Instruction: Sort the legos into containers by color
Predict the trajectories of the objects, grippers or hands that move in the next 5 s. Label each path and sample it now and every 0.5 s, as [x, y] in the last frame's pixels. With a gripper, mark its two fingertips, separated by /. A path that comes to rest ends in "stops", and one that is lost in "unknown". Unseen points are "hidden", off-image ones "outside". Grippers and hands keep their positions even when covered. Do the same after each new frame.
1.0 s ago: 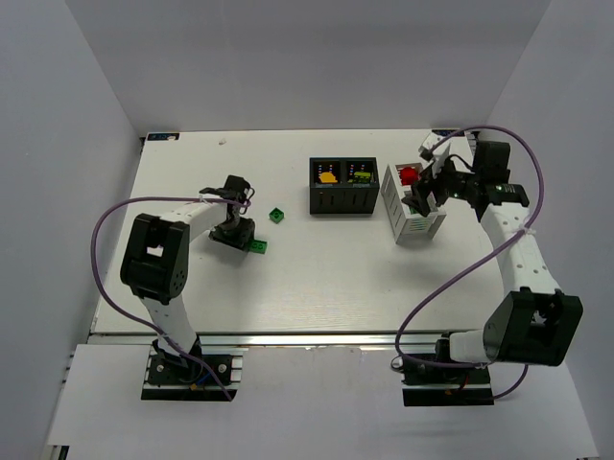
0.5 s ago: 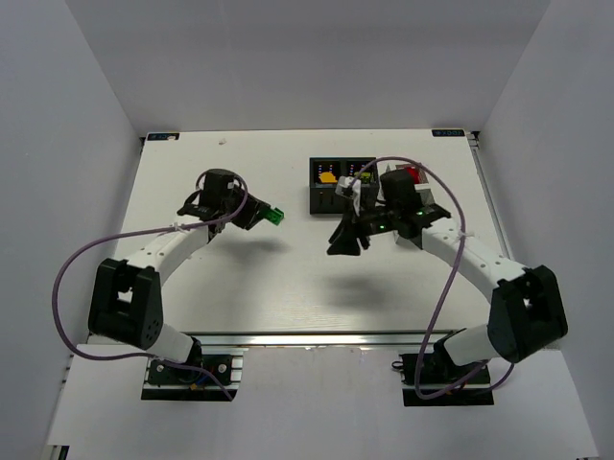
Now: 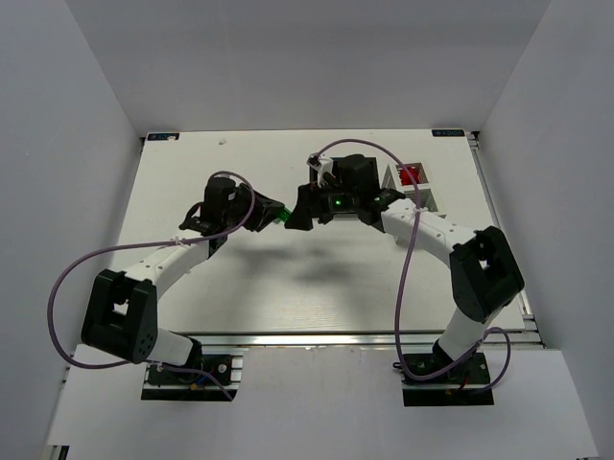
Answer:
rectangular green lego brick: [284, 216] [285, 217] [301, 214] [342, 200] [389, 201] [413, 203] [415, 208] stops
robot's left gripper: [277, 214]/[282, 205] [279, 214]/[283, 205] [278, 216]/[286, 201] [270, 217]/[283, 201] [267, 215]/[281, 199] [265, 217]/[281, 202] [262, 210]/[281, 196] [262, 215]/[282, 204] [263, 222]/[284, 213] [269, 220]/[278, 215] [282, 224]/[292, 220]
robot's right gripper: [285, 225]/[301, 216] [281, 218]/[290, 214] [284, 215]/[286, 214] [353, 200]/[355, 197] [410, 206]/[412, 202] [419, 205]/[422, 201] [419, 203]/[439, 181] [413, 188]/[426, 174] [411, 191]/[423, 178] [411, 191]/[424, 178] [414, 183]/[414, 183]

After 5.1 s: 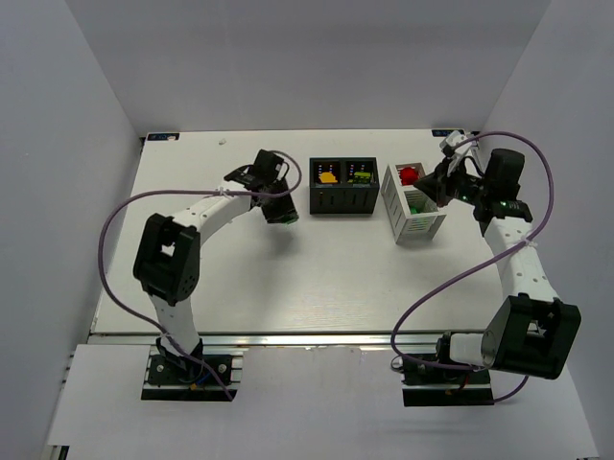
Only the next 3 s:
small square green lego brick: [290, 218] [387, 188] [413, 189] [423, 194] [414, 207] stops
robot's left gripper: [287, 221]/[297, 217] [384, 190]/[392, 191] [410, 192]/[418, 193] [415, 185]/[428, 187] [404, 187]/[417, 190] [329, 169]/[354, 173] [270, 174]/[298, 174]
robot's right gripper: [414, 182]/[414, 182] [429, 167]/[429, 167] [441, 168]/[441, 168] [441, 168]/[441, 168] [431, 176]/[455, 163] [432, 181]/[458, 172] [435, 191]/[462, 186]

